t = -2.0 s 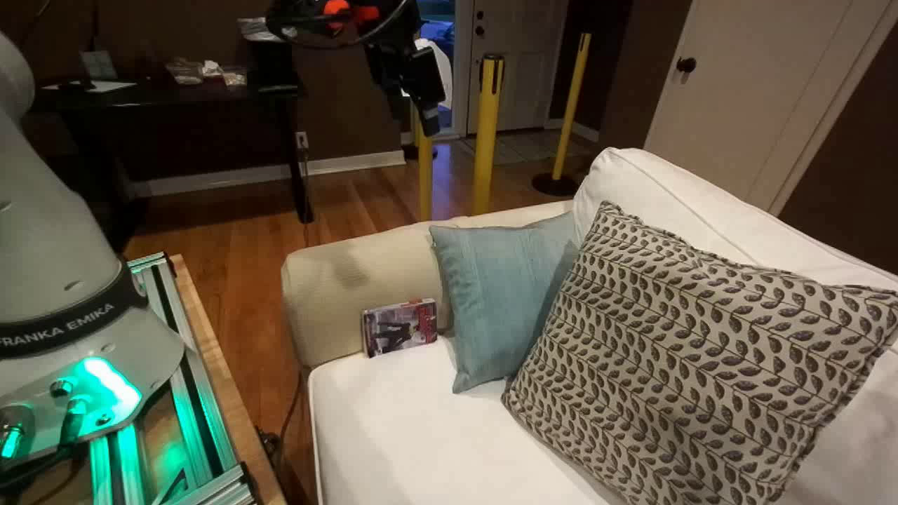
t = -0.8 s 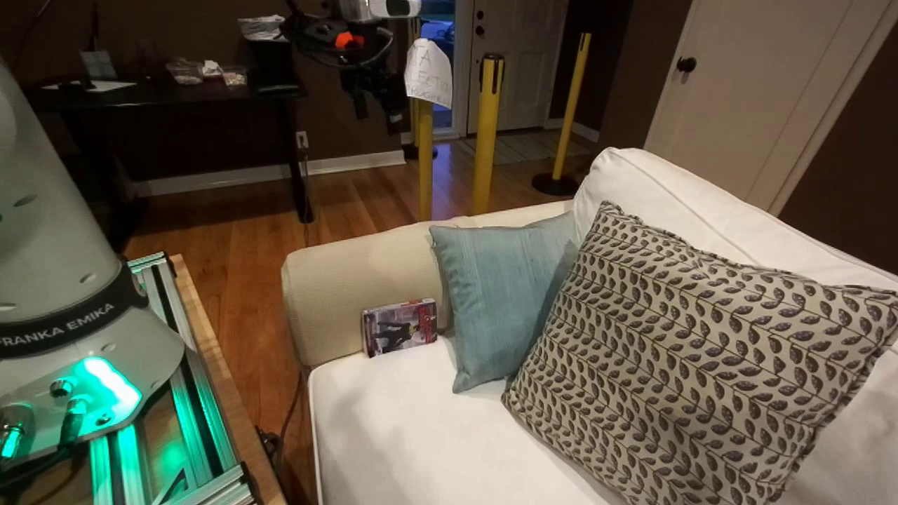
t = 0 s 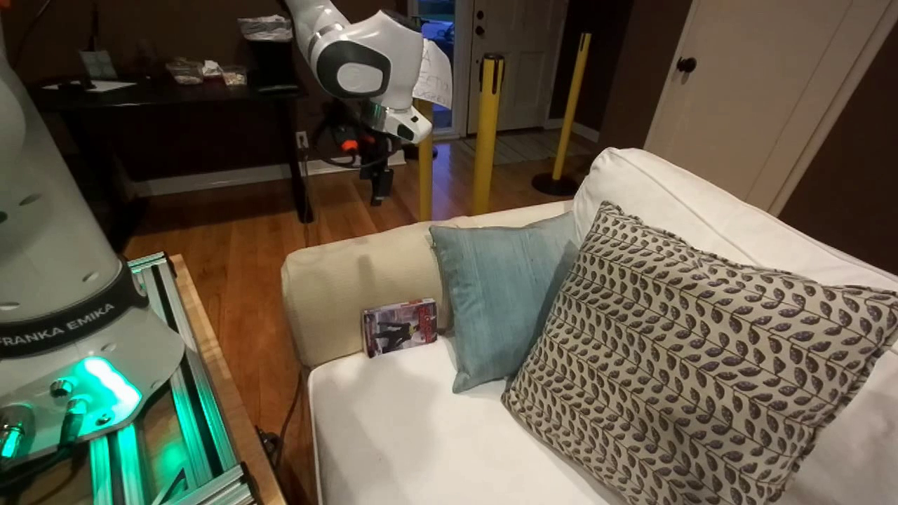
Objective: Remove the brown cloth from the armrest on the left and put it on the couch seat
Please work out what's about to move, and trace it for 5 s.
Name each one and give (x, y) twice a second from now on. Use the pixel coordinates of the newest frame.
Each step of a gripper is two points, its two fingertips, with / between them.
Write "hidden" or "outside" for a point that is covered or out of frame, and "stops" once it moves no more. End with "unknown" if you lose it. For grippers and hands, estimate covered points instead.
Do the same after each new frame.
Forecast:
light brown cloth: (368, 292) (368, 292) (368, 292) (368, 292) (368, 292) (368, 292) (368, 292) (368, 292) (366, 292) (358, 285) (352, 275)
gripper: (376, 204)/(365, 179) (379, 206)/(367, 182) (361, 216)/(348, 196) (358, 247)/(348, 226) (363, 254)/(356, 237) (364, 253)/(360, 243) (362, 246)/(361, 245) (359, 244)/(358, 243) (358, 243)/(357, 242) (310, 226)/(309, 225) (300, 210)/(299, 209)

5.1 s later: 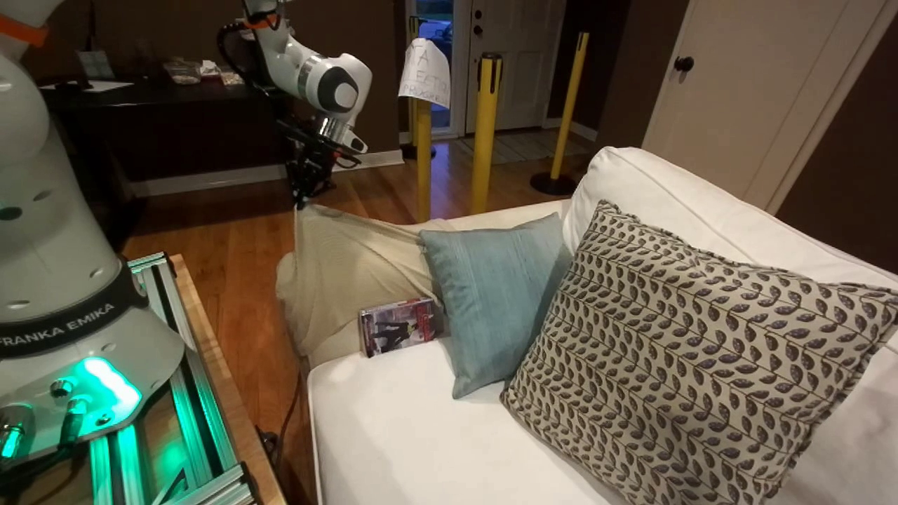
light brown cloth: (351, 274) (340, 258) (330, 243) (323, 226) (324, 218) (329, 215) (344, 221) (385, 248) (426, 276) (424, 283) (431, 284)
gripper: (300, 208)/(299, 207) (295, 192)/(293, 192) (275, 173)/(274, 172) (283, 150)/(282, 149) (291, 129)/(290, 129) (293, 133)/(292, 132) (341, 99)/(340, 98) (363, 82)/(364, 81) (402, 101)/(403, 100) (421, 136)/(421, 135) (427, 138)/(427, 137)

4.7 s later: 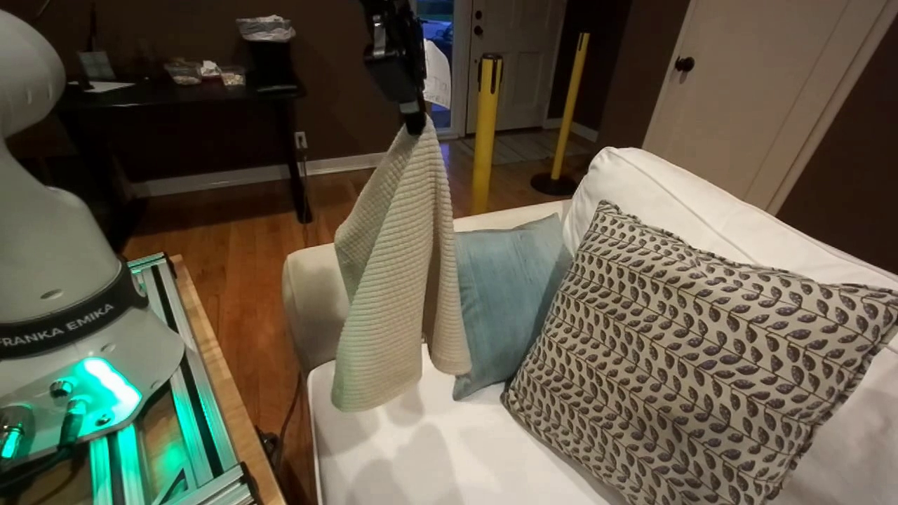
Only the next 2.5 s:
light brown cloth: (400, 276) (457, 295) (494, 358) (524, 374) (553, 452) (547, 490)
gripper: (421, 133)/(421, 132) (454, 156)/(454, 154) (511, 214)/(511, 213) (547, 257)/(547, 255) (613, 322)/(609, 307) (575, 265)/(557, 230)

